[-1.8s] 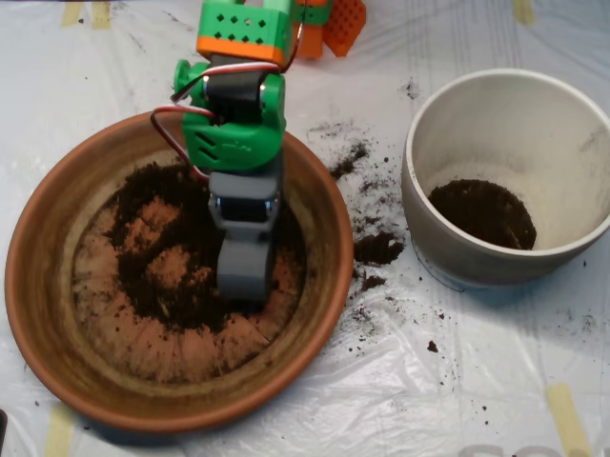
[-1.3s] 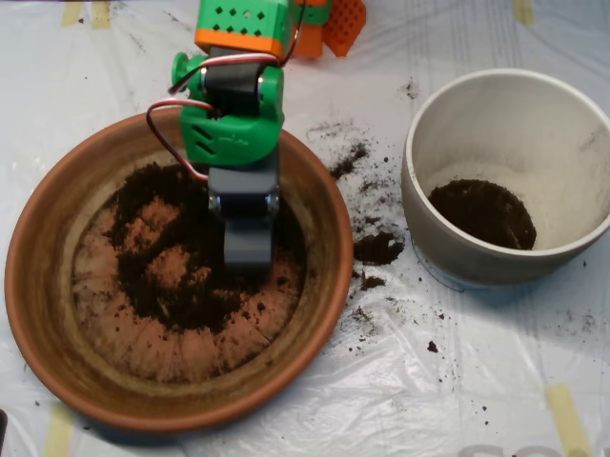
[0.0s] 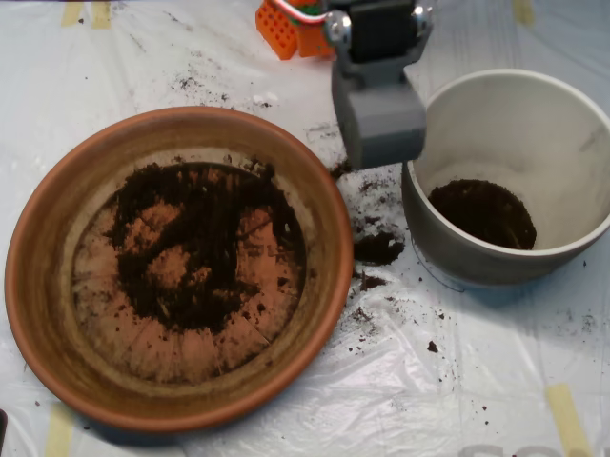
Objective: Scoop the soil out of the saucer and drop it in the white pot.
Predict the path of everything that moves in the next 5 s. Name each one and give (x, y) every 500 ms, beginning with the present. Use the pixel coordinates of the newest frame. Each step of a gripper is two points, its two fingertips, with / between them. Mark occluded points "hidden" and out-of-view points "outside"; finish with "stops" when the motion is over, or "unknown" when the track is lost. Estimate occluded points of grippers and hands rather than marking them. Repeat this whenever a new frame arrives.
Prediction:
gripper: (375, 159)/(375, 159) (494, 111)/(514, 119) (469, 122)/(531, 158) (417, 127)/(447, 161) (270, 178)/(252, 231) (250, 184)/(228, 269) (229, 208)/(204, 304) (221, 233)/(196, 326) (232, 234)/(218, 323) (224, 241)/(213, 309) (226, 225)/(221, 261)

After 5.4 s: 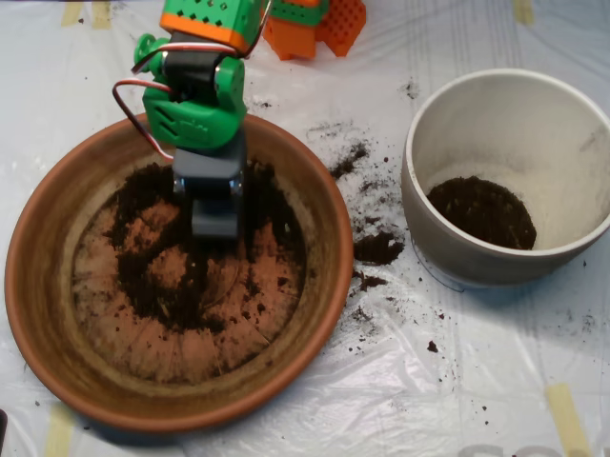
gripper: (223, 218)/(223, 219) (244, 205)/(244, 205) (327, 167)/(327, 167) (454, 112)/(454, 112) (480, 134)/(537, 170) (439, 140)/(482, 182) (265, 181)/(257, 243) (222, 181)/(198, 273) (197, 192)/(172, 292) (205, 220)/(187, 316) (209, 217)/(203, 316)

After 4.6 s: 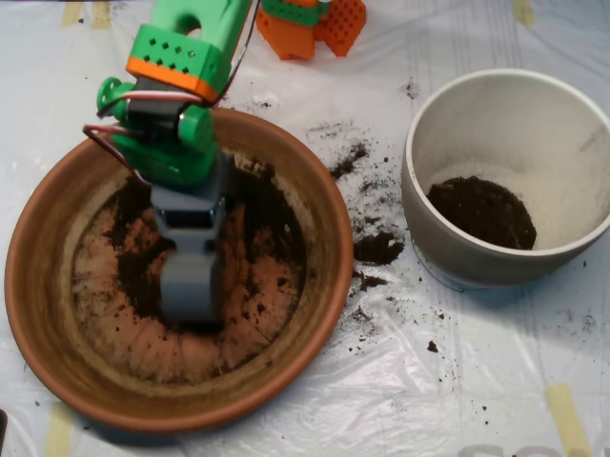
gripper: (210, 220)/(196, 315) (205, 216)/(199, 315) (185, 220)/(181, 289) (189, 211)/(186, 256) (193, 206)/(193, 207) (220, 193)/(220, 194) (323, 145)/(324, 146) (444, 106)/(445, 107) (502, 148)/(546, 180) (502, 143)/(569, 190) (464, 130)/(540, 189)

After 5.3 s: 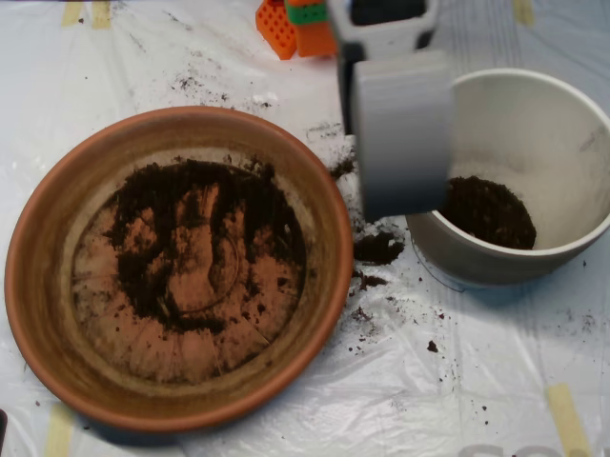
gripper: (381, 141)/(400, 199) (240, 185)/(210, 261) (208, 191)/(158, 273) (199, 201)/(143, 303) (190, 222)/(149, 310) (171, 235)/(141, 306) (171, 229)/(150, 277) (185, 213)/(183, 217) (216, 194)/(215, 195) (296, 163)/(297, 165) (446, 120)/(448, 121)

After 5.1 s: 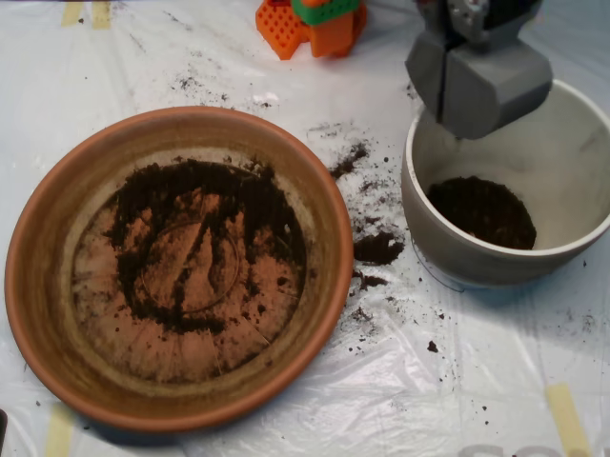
gripper: (475, 120)/(477, 121) (512, 146)/(582, 184) (495, 126)/(549, 163) (286, 174)/(277, 220) (238, 197)/(248, 241) (253, 183)/(299, 238) (240, 199)/(284, 254) (237, 192)/(271, 225) (229, 185)/(229, 185) (263, 186)/(263, 186) (308, 159)/(308, 159)

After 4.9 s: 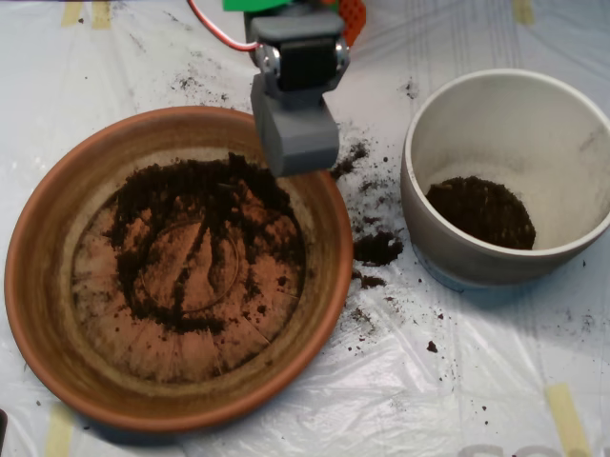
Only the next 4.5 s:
gripper: (293, 166)/(293, 166) (409, 137)/(409, 137) (501, 133)/(563, 169) (481, 143)/(534, 184) (317, 172)/(314, 230) (196, 189)/(146, 235) (145, 173)/(74, 194) (157, 188)/(98, 216) (146, 203)/(110, 223) (182, 192)/(181, 193)

